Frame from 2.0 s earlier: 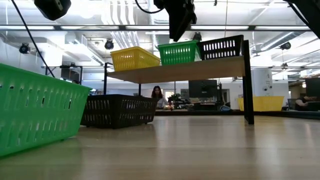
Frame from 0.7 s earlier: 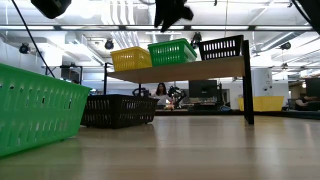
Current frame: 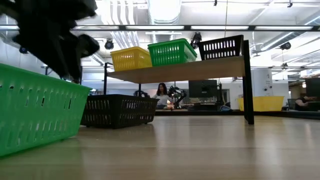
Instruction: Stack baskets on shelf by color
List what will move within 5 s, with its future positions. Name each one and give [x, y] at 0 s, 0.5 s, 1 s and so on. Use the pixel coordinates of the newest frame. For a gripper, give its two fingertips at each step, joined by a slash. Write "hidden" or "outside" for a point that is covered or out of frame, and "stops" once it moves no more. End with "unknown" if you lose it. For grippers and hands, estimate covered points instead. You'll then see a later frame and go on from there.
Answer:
black plastic basket: [118, 111] [118, 111] [121, 87] [138, 21] [136, 10] [137, 13] [137, 17] [156, 19] [199, 5] [217, 4] [219, 17]
robot's left gripper: [76, 77]/[65, 75] [89, 107]/[78, 109] [103, 73]/[103, 73] outside outside outside outside outside outside outside outside
robot's right gripper: outside outside outside outside outside outside outside outside outside outside [237, 22]/[237, 22]

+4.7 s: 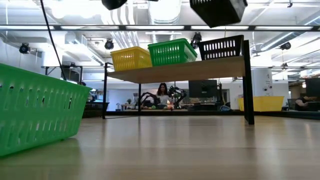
black plastic basket: [218, 6] [219, 24] [220, 40] [218, 47] stops
green plastic basket: [34, 110] [34, 110] [34, 110] [34, 110] [34, 110] [34, 110] [34, 110] [34, 110] [71, 87] [117, 58] [164, 30]
robot's left gripper: [156, 1]/outside outside [167, 1]/outside [167, 1]/outside outside [60, 3]/outside outside outside outside outside [169, 12]/[169, 12]
robot's right gripper: outside [241, 30]/[241, 30] [237, 41]/[237, 41] [237, 40]/[229, 40] [229, 12]/[225, 15] outside/[225, 3] [226, 13]/[225, 16] outside outside outside outside

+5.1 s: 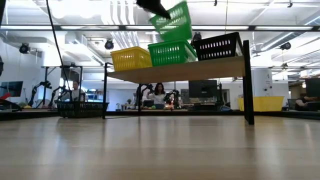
green plastic basket: [173, 24] [172, 33] [170, 43] [170, 47] [170, 49] stops
robot's left gripper: [167, 19]/[167, 19] [160, 33]/[160, 33] [161, 35]/[160, 35] [165, 27]/[162, 26] [164, 44]/[162, 45] [145, 29]/[142, 28] [70, 56]/[65, 55] [71, 89]/[68, 90] [70, 100]/[67, 102] [72, 99]/[69, 102] [78, 92]/[74, 95]

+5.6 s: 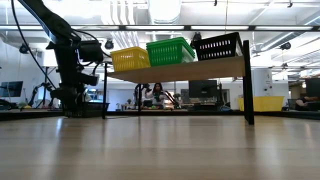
green plastic basket: [170, 54] [173, 53] [177, 53] stops
green plastic basket: [170, 51] [173, 51] [177, 50] stops
black plastic basket: [85, 109] [78, 107] [73, 99] [63, 90] [71, 65] [86, 29] [114, 6] [151, 0] [168, 0] [199, 3] [208, 17]
yellow plastic basket: [134, 60] [136, 57] [137, 52] [129, 54] [117, 87] [117, 95] stops
robot's left gripper: [78, 105]/[74, 110] [66, 105]/[65, 105] [66, 92]/[66, 92] [59, 85]/[59, 85] [71, 57]/[71, 57] [79, 17]/[79, 17] outside outside outside outside outside
robot's right gripper: outside outside outside outside outside outside outside outside outside outside [224, 10]/[224, 10]

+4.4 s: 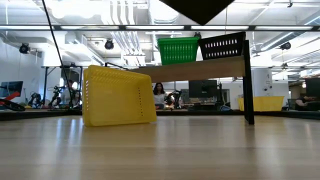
black plastic basket: [198, 0] [206, 14] [215, 28] [220, 38] [219, 42] [219, 42] [220, 42] [222, 42] stops
robot's left gripper: outside outside outside outside outside [138, 15]/[144, 9] [154, 54]/[154, 54] [166, 56]/[166, 56] [142, 25]/[142, 25] outside [130, 43]/[132, 40]
robot's right gripper: outside [220, 3]/[220, 3] [233, 24]/[233, 24] [235, 34]/[233, 34] [233, 35]/[223, 33] outside/[229, 4] outside outside outside outside outside

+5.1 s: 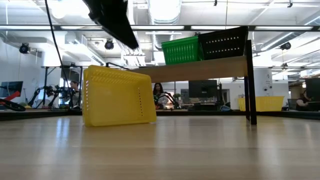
yellow plastic basket: [118, 96] [118, 97] [109, 102] [105, 105] [103, 107] [104, 102] [114, 76] [135, 33] [144, 57] [146, 58] [146, 58]
robot's left gripper: [131, 48]/[133, 48] [103, 73]/[108, 79] [91, 78]/[92, 79] [82, 44]/[82, 44] [76, 89]/[85, 81] [80, 105]/[84, 103] [91, 55]/[91, 55] [118, 36]/[118, 36] [129, 58]/[130, 58] [133, 50]/[140, 45] [127, 19]/[131, 10]
robot's right gripper: outside outside outside outside outside outside outside outside outside outside [210, 27]/[210, 27]

